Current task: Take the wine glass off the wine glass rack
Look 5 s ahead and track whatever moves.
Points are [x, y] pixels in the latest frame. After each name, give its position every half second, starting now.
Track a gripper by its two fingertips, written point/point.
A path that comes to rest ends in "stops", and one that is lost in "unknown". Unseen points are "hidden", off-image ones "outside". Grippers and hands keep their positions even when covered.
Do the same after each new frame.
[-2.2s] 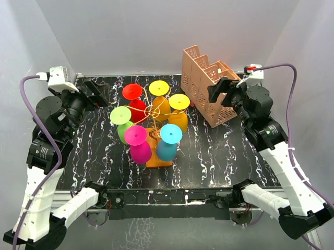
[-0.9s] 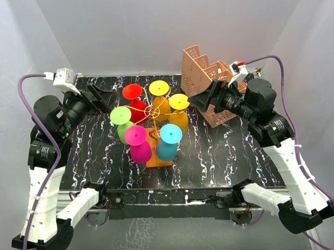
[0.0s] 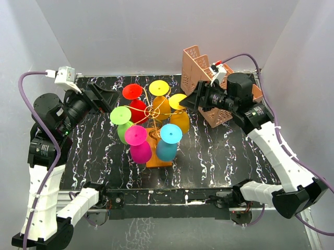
yellow plastic wine glass: [180, 114] [179, 113] [181, 111] [183, 111] [183, 112] [180, 115] [182, 108] [186, 100] [189, 91] [195, 72] [186, 57]
robot's left gripper: [102, 92]/[120, 91] [103, 92]/[120, 92] [102, 92]/[120, 92] [102, 92]/[120, 92] [102, 92]/[119, 92] [102, 92]/[119, 92] [101, 92]/[119, 92] [101, 92]/[119, 92] [110, 87]/[126, 87] [140, 72]/[145, 71] [154, 68]/[153, 66]
robot's right gripper: [180, 102]/[189, 101] [180, 101]/[186, 101] [181, 99]/[184, 99] [184, 95]/[184, 96] [186, 98]/[187, 98] [182, 101]/[183, 102] [177, 98]/[177, 99] [179, 89]/[180, 89] [191, 79]/[192, 79] [209, 61]/[209, 61] [205, 46]/[205, 47]

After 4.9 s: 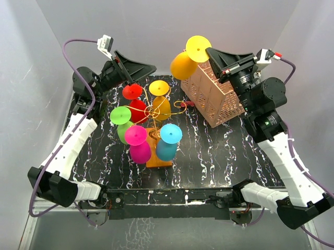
yellow plastic wine glass: [190, 58] [175, 55] [168, 62] [156, 67] [127, 65] [104, 64] hidden [89, 126] [92, 128] [94, 128] [96, 127]
robot's left gripper: [155, 68]/[155, 66] [154, 71]/[151, 67] [153, 72]/[146, 70] [151, 70]/[149, 70] [145, 72]/[144, 72] [96, 75]/[97, 74] [93, 118]/[94, 118] [94, 122]/[95, 122] [97, 125]/[98, 125] [95, 127]/[100, 125] [88, 115]/[103, 108]
robot's right gripper: [208, 48]/[208, 49] [202, 43]/[201, 43] [197, 49]/[196, 50] [194, 54]/[191, 57] [204, 62]/[198, 71] [213, 69]/[215, 76] [212, 79]/[217, 85] [210, 83]/[217, 89] [205, 87]/[213, 91] [203, 89]/[211, 92] [203, 92]/[214, 94]

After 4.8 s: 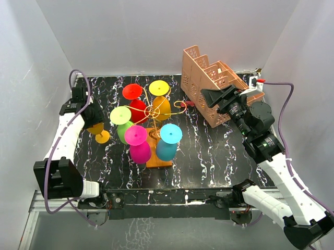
blue plastic wine glass: [169, 142] [169, 142] [169, 142] [168, 140] [168, 136] [166, 134] [166, 133] [168, 132] [171, 131] [175, 132] [173, 134]
robot's left gripper: [92, 126]/[102, 122] [81, 101]/[100, 93] [94, 91]/[111, 89] [96, 92]/[114, 91] [98, 92]/[115, 92] stops
robot's right gripper: [203, 89]/[212, 92] [199, 97]/[211, 95] [180, 120]/[186, 114] [170, 136]/[175, 132] [167, 134]/[174, 132] [171, 131]/[175, 129] [173, 130]/[174, 129] [174, 130]/[175, 130] stops

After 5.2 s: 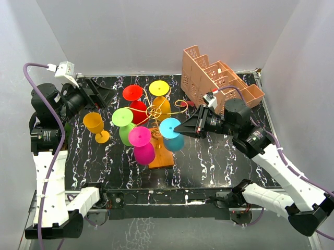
blue plastic wine glass: [172, 134] [171, 138] [168, 140] [166, 134] [171, 126] [187, 118] [197, 101] [173, 75] [165, 74] [156, 76] [148, 81]
robot's left gripper: [99, 92]/[116, 90] [99, 92]/[116, 91] [100, 93]/[116, 92] [100, 94]/[116, 93] [103, 91]/[120, 92] [126, 84]/[136, 97] [135, 77]/[137, 84] [138, 77]/[134, 77] [129, 75]/[126, 74] [135, 77]/[128, 77] [131, 80]/[129, 81]
robot's right gripper: [174, 129]/[175, 130] [175, 133]/[175, 133] [172, 135]/[172, 135] [169, 127]/[170, 128] [173, 121]/[173, 121] [191, 120]/[191, 121] [208, 105]/[208, 105] [174, 77]/[174, 77] [185, 76]/[184, 76] [177, 80]/[176, 80] [178, 81]/[175, 82]

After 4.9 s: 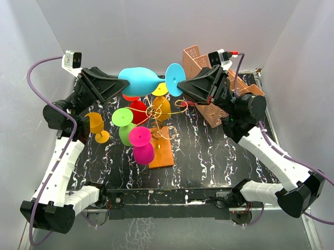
blue plastic wine glass: [149, 81] [137, 82] [104, 79] [89, 86] [92, 94] [96, 103] [99, 109] stops
robot's left gripper: [132, 80]/[129, 81] [124, 84]/[124, 85] [93, 80]/[94, 80] [95, 85]/[96, 85] [94, 91]/[95, 91] [100, 99]/[101, 98] [103, 102]/[103, 102] [102, 105]/[104, 105] [92, 100]/[106, 97] [84, 103]/[103, 100] [86, 104]/[110, 106]
robot's right gripper: [178, 82]/[176, 83] [180, 81]/[179, 83] [186, 87]/[190, 90] [196, 95]/[203, 97] [201, 99]/[210, 101] [193, 104]/[207, 105] [207, 94]/[226, 102] [205, 98]/[225, 101] [197, 101]/[217, 101] [179, 102]/[195, 99] [163, 90]/[179, 88]

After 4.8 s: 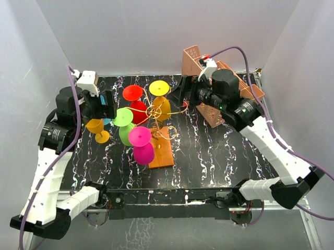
yellow plastic wine glass: [160, 101] [160, 101] [160, 101] [162, 100] [166, 97] [169, 95] [171, 94] [174, 94] [173, 100] [165, 99] [166, 91]
robot's left gripper: [94, 102]/[116, 104] [74, 103]/[99, 102] [76, 102]/[100, 100] [80, 102]/[103, 100] [82, 102]/[105, 100] [84, 101]/[107, 99] stops
robot's right gripper: [167, 95]/[183, 93] [156, 84]/[172, 80] [157, 86]/[170, 80] [155, 87]/[163, 84] [158, 85]/[163, 82] [158, 84]/[160, 83] [159, 83]/[160, 83] [167, 80]/[168, 80] [167, 87]/[168, 87] [160, 88]/[161, 89] [155, 81]/[156, 81]

